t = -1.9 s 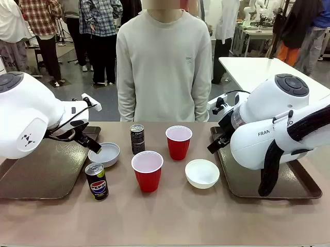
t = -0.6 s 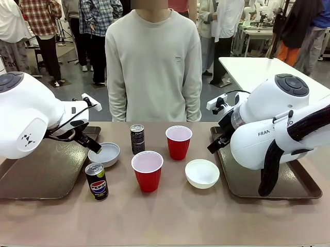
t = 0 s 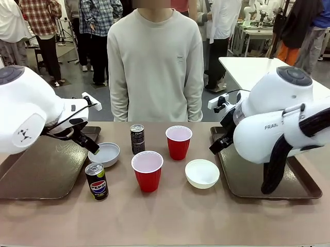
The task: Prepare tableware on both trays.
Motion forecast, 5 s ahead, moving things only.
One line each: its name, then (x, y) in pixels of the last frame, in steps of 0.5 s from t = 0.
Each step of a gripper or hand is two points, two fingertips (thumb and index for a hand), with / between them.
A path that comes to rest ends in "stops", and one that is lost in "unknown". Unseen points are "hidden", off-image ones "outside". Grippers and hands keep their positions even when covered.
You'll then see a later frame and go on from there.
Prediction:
hand on the right: outside outside outside outside outside outside outside outside (181, 114)/(183, 120) (169, 124)/(177, 133) (155, 136)/(171, 149)
robot's left gripper: (96, 152)/(80, 140) (82, 152)/(64, 138) (75, 152)/(56, 137) (60, 127)/(47, 128) (21, 119)/(18, 132) (8, 127)/(6, 143) (8, 130)/(5, 146) (8, 130)/(5, 146) (8, 130)/(5, 146) (8, 130)/(5, 146) (32, 115)/(15, 123)
robot's right gripper: (230, 141)/(213, 152) (261, 144)/(239, 156) (267, 145)/(244, 158) (267, 145)/(253, 143) (282, 145)/(280, 131) (292, 160)/(294, 144) (293, 164)/(293, 148) stops

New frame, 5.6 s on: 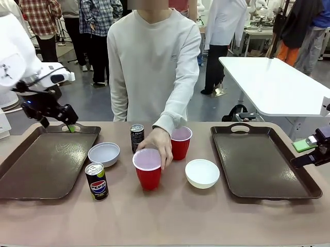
red plastic cup: (148, 168) (161, 135) (174, 101) (211, 99) (263, 131) stops
black soda can with white print: (138, 139) (138, 139) (138, 139) (138, 139) (138, 139) (138, 139) (138, 139) (138, 139) (138, 139) (138, 139) (118, 137)
white plastic bowl: (104, 155) (104, 155) (104, 155) (104, 155) (103, 155) (103, 153) (104, 146) (105, 138) (88, 135) (54, 134) (35, 142)
hand on the left: outside outside outside outside outside outside outside outside outside (145, 125)/(125, 136) (125, 127)/(107, 136)
hand on the right: (137, 151)/(163, 168) (154, 120)/(174, 134) (171, 90)/(184, 99) (208, 89)/(224, 92) (251, 122)/(273, 113) (247, 113)/(258, 102) outside outside outside outside outside
robot's left gripper: (72, 130)/(48, 126) (72, 129)/(49, 126) (90, 140)/(68, 137) (95, 147)/(75, 144) (94, 154)/(84, 152) (90, 154)/(88, 153) (91, 150)/(90, 150) (94, 145)/(93, 145) (78, 132)/(77, 132) (44, 135)/(43, 135) (22, 131)/(21, 131)

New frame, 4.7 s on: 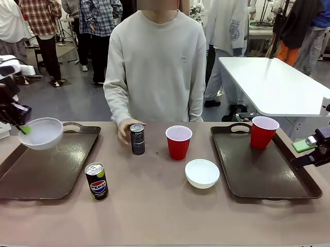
black soda can with white print: (138, 139) (104, 136) (71, 132) (56, 138) stops
white plastic bowl: (41, 134) (32, 147) (23, 160) (4, 176) (22, 167) (41, 163) (44, 164) (48, 166) stops
hand on the left: (145, 125)/(125, 136) (112, 128)/(94, 135) (78, 132)/(63, 134) (60, 128)/(50, 130) (56, 110)/(52, 114) outside outside outside outside outside outside
robot's left gripper: (28, 132)/(27, 132) (24, 131)/(23, 131) (16, 151)/(15, 151) outside (11, 160)/(10, 160) (32, 162)/(31, 162) (38, 164)/(36, 164) (45, 161)/(27, 160) (40, 155)/(21, 153) (40, 152)/(19, 150) (32, 117)/(25, 129)

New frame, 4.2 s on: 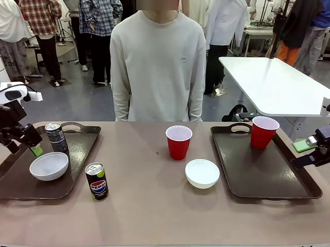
black and lime Pepsi can: (97, 182) (97, 182) (97, 182) (97, 181) (100, 177) (113, 150) (134, 109) (155, 67) (200, 103) (234, 131) (239, 136)
hand on the right: outside outside outside (118, 142)/(123, 153) (107, 155)/(106, 172) (116, 139)/(110, 154) (139, 103)/(128, 111) (161, 67)/(146, 68) (199, 95)/(193, 103) (228, 131)/(240, 129) (223, 115)/(232, 112)
robot's left gripper: (39, 154)/(19, 152) (46, 138)/(28, 141) (21, 112)/(22, 128) outside/(2, 123) stops
robot's right gripper: (294, 165)/(294, 149) (294, 165)/(294, 149) (300, 159)/(295, 144) (283, 148)/(263, 141) (250, 137)/(224, 134) (244, 133)/(218, 133) (241, 134)/(215, 137) (232, 144)/(208, 149) (229, 148)/(205, 153) (264, 160)/(237, 168) (258, 165)/(232, 172)

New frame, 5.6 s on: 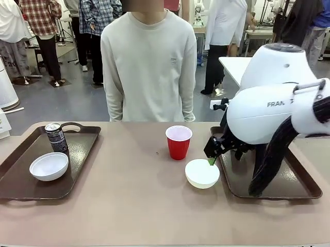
red plastic cup: (178, 142) (178, 142) (178, 142) (178, 142) (178, 142) (180, 144) (170, 116) (153, 67) (134, 63) (97, 107) (80, 131)
hand on the left: outside outside outside outside (135, 110)/(132, 114) (170, 131)/(164, 141) (170, 114)/(171, 123) (145, 72)/(162, 76) (124, 69)/(138, 74) (103, 109)/(87, 113) (95, 133)/(64, 130)
robot's right gripper: (236, 158)/(211, 162) (240, 157)/(214, 161) (235, 161)/(210, 166) (230, 159)/(206, 162) (223, 160)/(199, 162) (224, 159)/(200, 161) (246, 170)/(218, 175) (249, 171)/(221, 175) (242, 169)/(216, 173) (228, 165)/(203, 167) (223, 166)/(201, 168)

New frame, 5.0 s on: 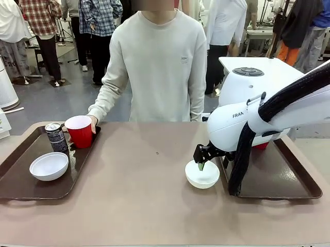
white plastic bowl: (202, 173) (202, 173) (197, 174) (196, 170) (218, 165) (241, 160) (250, 158) (260, 155) (253, 160) (248, 166) (248, 168)
hand on the left: (95, 133)/(64, 130) (72, 108)/(71, 112) outside outside outside outside outside outside outside outside outside
robot's right gripper: (223, 166)/(201, 168) (216, 171)/(204, 172) (210, 172)/(209, 172) (210, 168)/(209, 168) (223, 152)/(222, 152) (257, 156)/(256, 156) (282, 150)/(281, 150) (278, 152)/(277, 152) (265, 157)/(264, 157) (263, 162)/(256, 162) (271, 156)/(254, 157)

